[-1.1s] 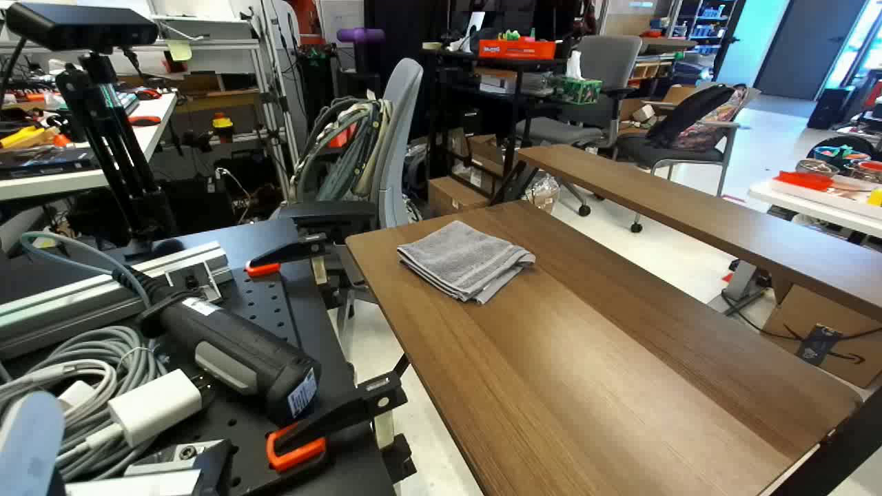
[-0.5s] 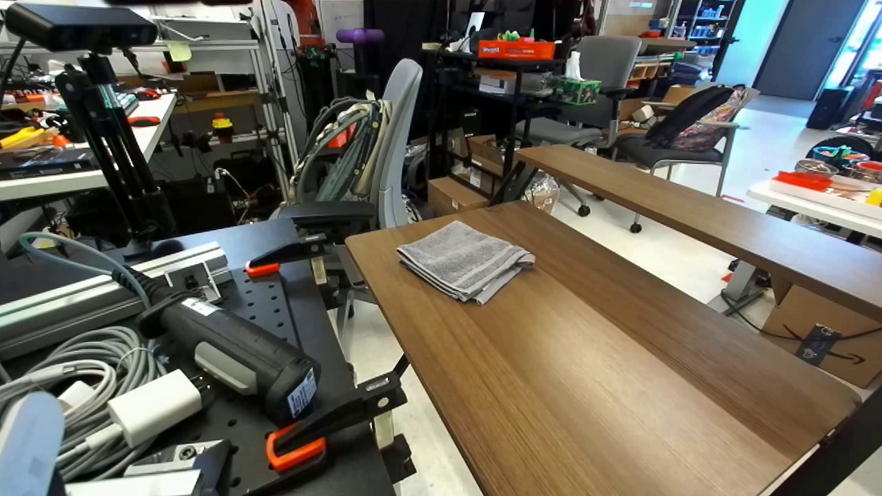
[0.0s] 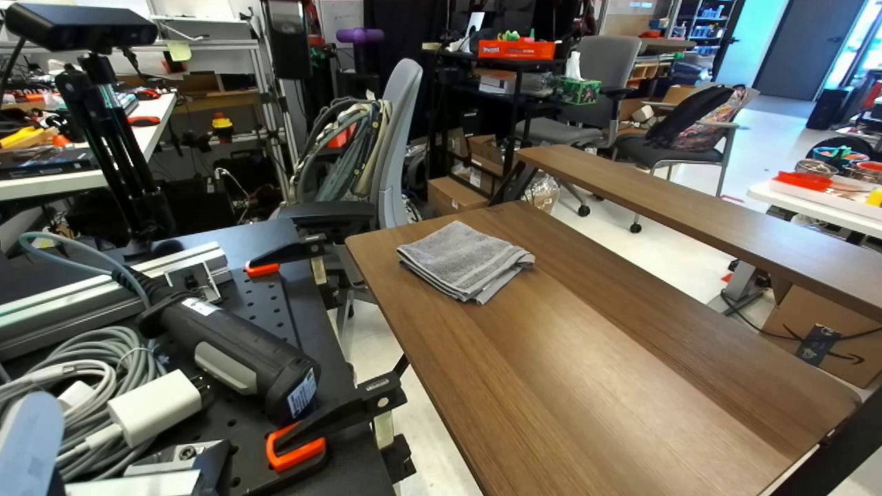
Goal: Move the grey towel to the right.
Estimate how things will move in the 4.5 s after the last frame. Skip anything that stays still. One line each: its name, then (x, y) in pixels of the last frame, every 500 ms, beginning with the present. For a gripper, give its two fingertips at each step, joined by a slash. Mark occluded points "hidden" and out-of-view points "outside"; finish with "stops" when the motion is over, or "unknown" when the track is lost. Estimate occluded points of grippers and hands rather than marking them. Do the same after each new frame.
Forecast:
grey folded towel: (466, 259) (466, 259) (466, 259) (466, 259) (466, 259) (466, 259) (467, 259) (474, 264) (496, 278) (510, 288)
gripper: (298, 73)/(298, 76) (387, 150)/(376, 135) (434, 220)/(422, 196) (447, 231)/(436, 208) (448, 243)/(437, 219) (459, 247)/(449, 222) (471, 251)/(461, 225) (486, 264)/(477, 238) (508, 277)/(498, 249) (541, 306)/(530, 274)

